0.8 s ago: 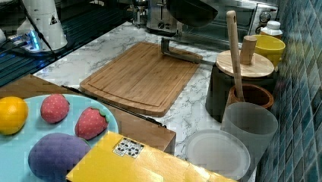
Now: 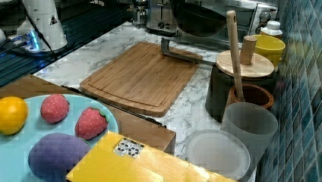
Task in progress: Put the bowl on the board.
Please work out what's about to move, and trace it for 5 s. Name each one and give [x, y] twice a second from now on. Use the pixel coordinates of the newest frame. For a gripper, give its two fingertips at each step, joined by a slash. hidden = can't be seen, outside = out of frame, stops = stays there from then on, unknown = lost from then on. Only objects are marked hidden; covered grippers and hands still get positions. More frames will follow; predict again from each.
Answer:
black bowl: [200, 19] [171, 40] [142, 61] [129, 70] [128, 71] stops
black robot gripper: [174, 12]/[178, 10] [145, 33]/[148, 31] [115, 54]/[119, 52] [101, 64]/[110, 60] [98, 65]/[114, 60] [95, 66]/[117, 59] stops

